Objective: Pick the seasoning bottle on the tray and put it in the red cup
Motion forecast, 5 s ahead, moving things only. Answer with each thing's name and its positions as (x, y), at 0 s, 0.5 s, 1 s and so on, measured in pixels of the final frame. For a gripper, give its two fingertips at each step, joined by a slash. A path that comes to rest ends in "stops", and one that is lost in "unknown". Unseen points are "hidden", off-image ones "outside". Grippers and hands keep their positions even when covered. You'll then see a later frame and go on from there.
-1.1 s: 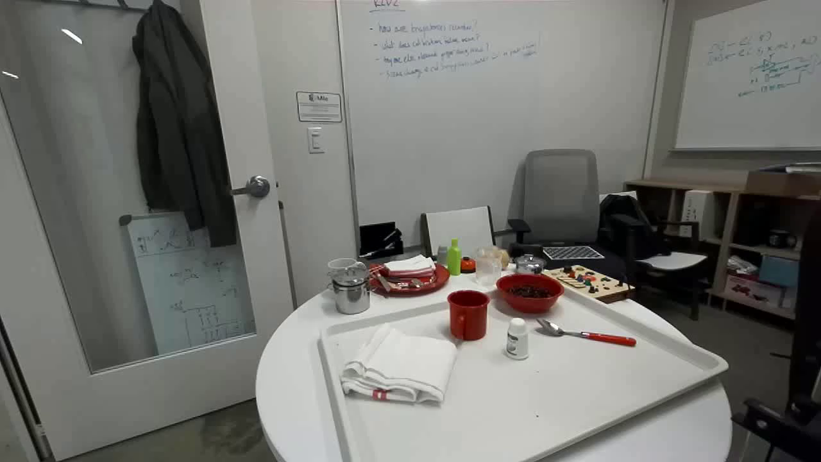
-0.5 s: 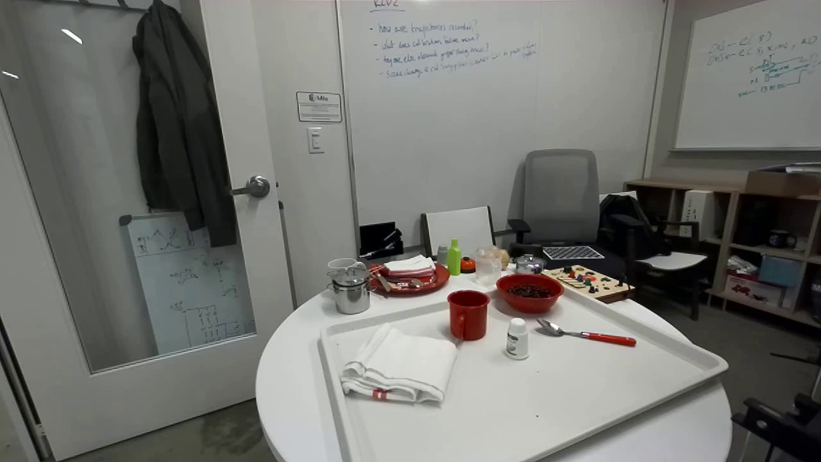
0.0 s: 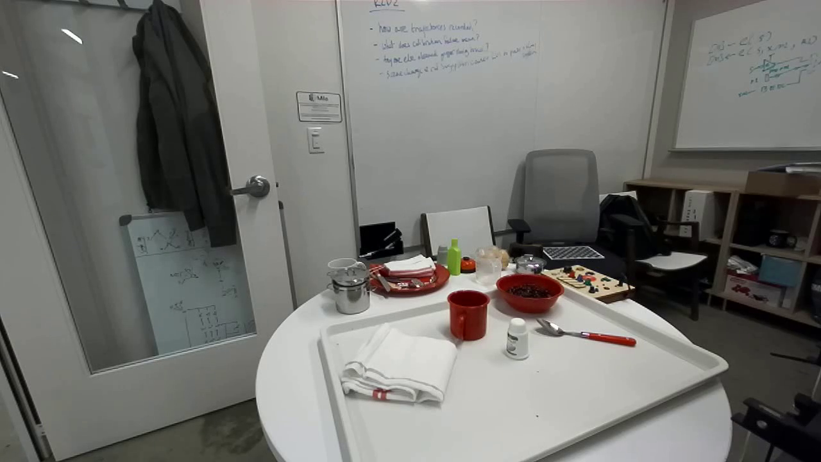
gripper: outside (792, 29)/(798, 31) (740, 51)/(753, 55) (680, 99)/(694, 108) (644, 146)/(658, 159) (628, 177)/(634, 197) (617, 173)/(610, 192) (605, 187)/(596, 205) (542, 237)/(531, 257) (529, 284)/(518, 305) (525, 303)/(514, 324)

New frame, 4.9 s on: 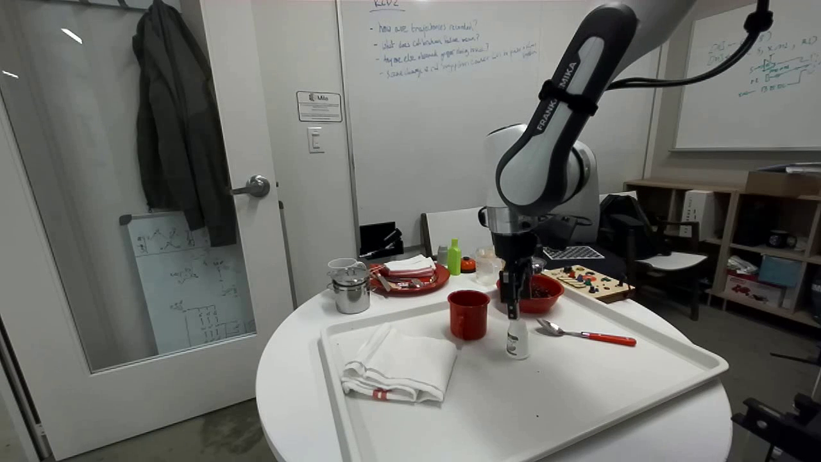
white seasoning bottle: (517, 339) (517, 338) (513, 334) (498, 304) (480, 267) (473, 264) (471, 272) (466, 288) (465, 310) stops
gripper: (525, 299)/(514, 320) (524, 317)/(517, 333) (513, 319)/(509, 327) (497, 291)/(493, 298) (480, 254)/(475, 260) (473, 251)/(468, 257) (472, 257)/(468, 264) (466, 275)/(461, 282) (474, 284)/(466, 297) (471, 279)/(460, 296) (461, 237)/(448, 254)

